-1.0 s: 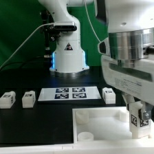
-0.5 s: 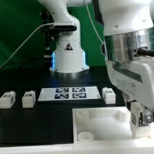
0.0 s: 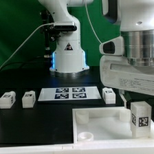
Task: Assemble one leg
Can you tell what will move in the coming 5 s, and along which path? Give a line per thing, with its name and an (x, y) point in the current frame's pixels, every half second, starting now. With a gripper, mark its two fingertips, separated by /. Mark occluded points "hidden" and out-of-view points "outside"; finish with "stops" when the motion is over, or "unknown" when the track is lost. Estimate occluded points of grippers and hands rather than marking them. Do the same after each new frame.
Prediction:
gripper: (132, 110)/outside (126, 113)/outside (133, 114)/outside (136, 112)/(151, 114) (134, 112)/(143, 117) (136, 110)/(140, 117) (131, 110)/(153, 121) (125, 114)/outside (127, 117)/outside (135, 116)/(149, 119) (140, 115)/(146, 121)

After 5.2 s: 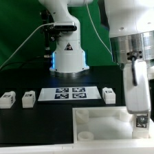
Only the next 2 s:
gripper: (143, 116)/(144, 121) (143, 115)/(143, 123) (138, 113)/outside (135, 113)/outside (136, 107)/outside

